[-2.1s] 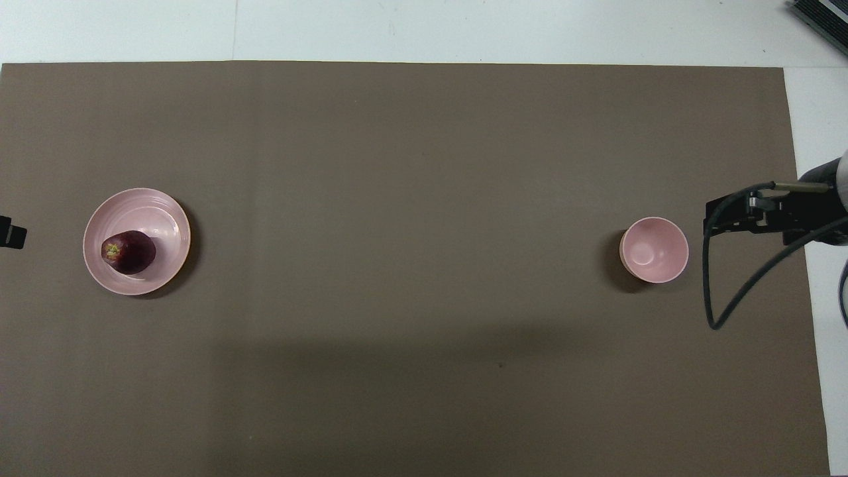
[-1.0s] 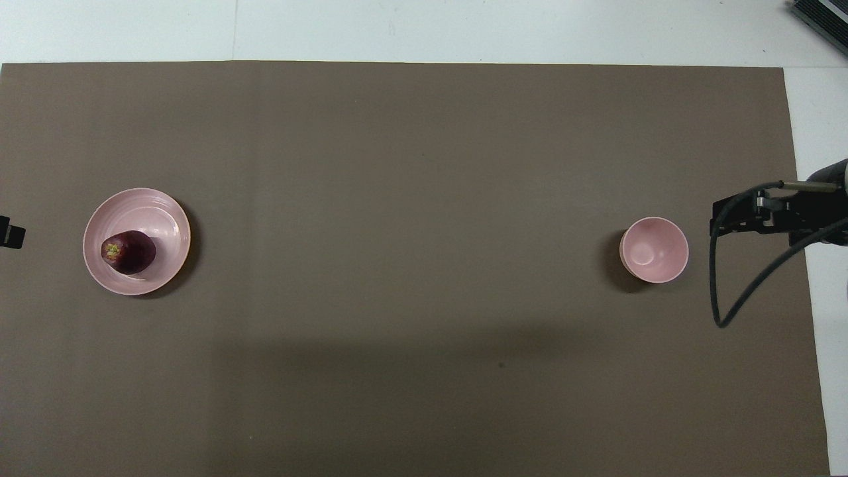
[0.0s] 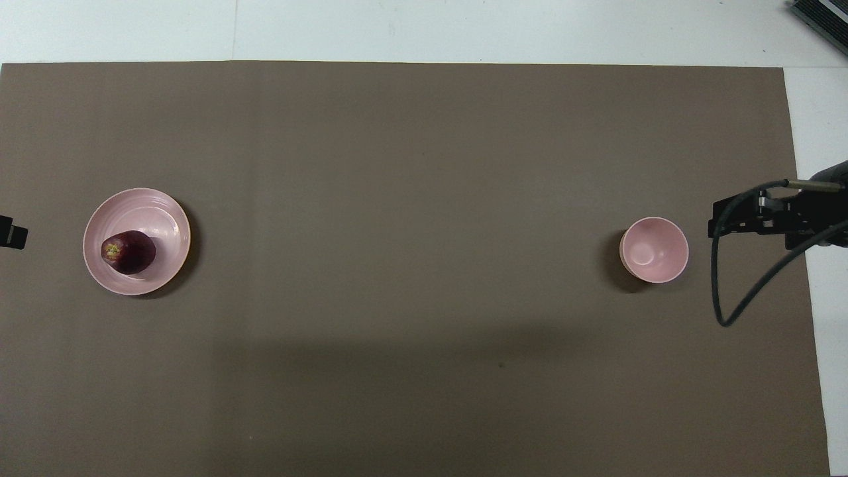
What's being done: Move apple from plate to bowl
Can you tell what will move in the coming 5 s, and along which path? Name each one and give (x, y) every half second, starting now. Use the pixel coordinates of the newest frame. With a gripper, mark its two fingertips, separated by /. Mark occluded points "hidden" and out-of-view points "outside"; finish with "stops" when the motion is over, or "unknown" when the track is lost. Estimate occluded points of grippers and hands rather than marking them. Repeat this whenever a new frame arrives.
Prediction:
dark red apple: (129, 252) (129, 252) (129, 252) (129, 252) (129, 252) (129, 252) (130, 250) (130, 243) (192, 223) (287, 223) (322, 238)
robot's left gripper: (13, 239)/outside (17, 248)/outside (35, 237)/outside (80, 232)/(13, 228) (124, 225)/(69, 223) (140, 229)/(90, 229) (143, 240)/(108, 241) (140, 225)/(106, 226) (226, 207)/(201, 211) (294, 202)/(275, 212) (338, 222)/(320, 230)
robot's right gripper: (790, 241)/(717, 230) (743, 255)/(681, 234) (669, 267)/(620, 233) (589, 265)/(554, 221) (508, 262)/(479, 215) (478, 263)/(451, 212) (470, 268)/(442, 218) (459, 277)/(429, 227) (428, 283)/(400, 231) (394, 284)/(378, 225) (384, 270)/(374, 209)

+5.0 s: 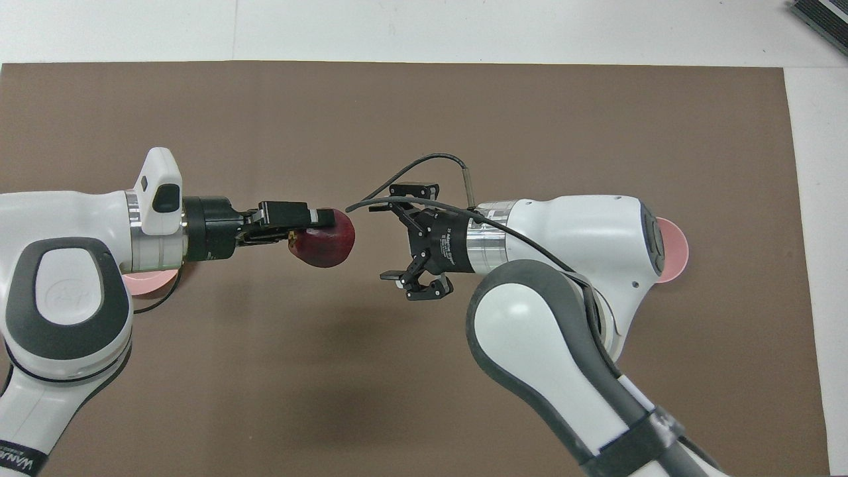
dark red apple: (322, 238) (339, 253) (339, 253) (344, 254) (346, 254) (347, 255) (350, 254) (368, 256) (434, 227) (508, 200) (570, 210)
robot's left gripper: (338, 222)/(320, 230) (351, 233)/(333, 241) (353, 232)/(334, 240) (356, 233)/(336, 241) (359, 235)/(340, 242) (359, 234)/(338, 242) (347, 225)/(313, 235) (334, 239)/(292, 239) (293, 254)/(244, 242) (189, 222)/(130, 210) (68, 219)/outside
robot's right gripper: (384, 270)/(374, 209) (375, 266)/(369, 203) (364, 274)/(358, 213) (361, 284)/(353, 223) (357, 284)/(349, 224) (354, 278)/(347, 228) (363, 273)/(355, 229) (390, 264)/(368, 228) (447, 225)/(415, 204) (519, 187)/(484, 181) (599, 178)/(567, 184)

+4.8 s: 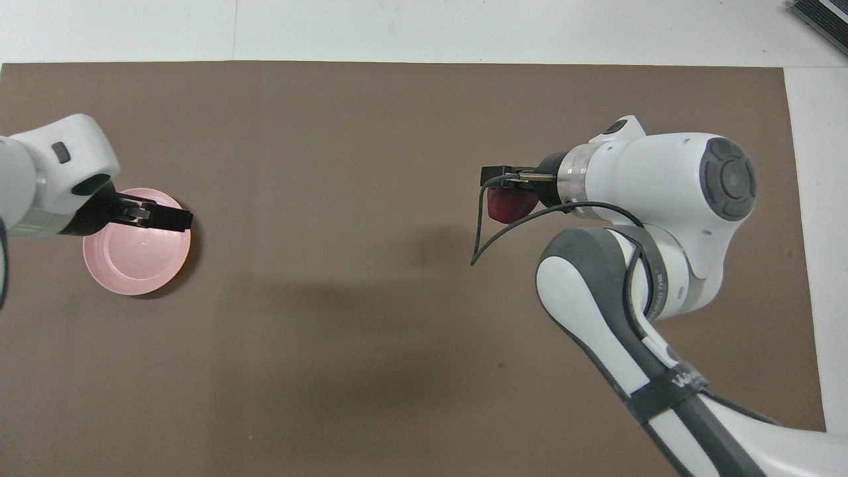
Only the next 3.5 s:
dark red apple: (513, 199) (645, 225) (658, 247) (659, 257) (649, 253) stops
robot's left gripper: (119, 211)/(48, 197) (47, 225)/outside (45, 236)/outside (62, 228)/outside (62, 220)/outside (61, 221)/outside (61, 222)/outside (60, 230)/outside
robot's right gripper: (562, 178)/(527, 180) (646, 205)/(614, 213) (675, 245)/(644, 250) (680, 242)/(638, 251) (747, 230)/(695, 234) (795, 234)/(731, 228) (810, 245)/(738, 236) (804, 236)/(733, 228)

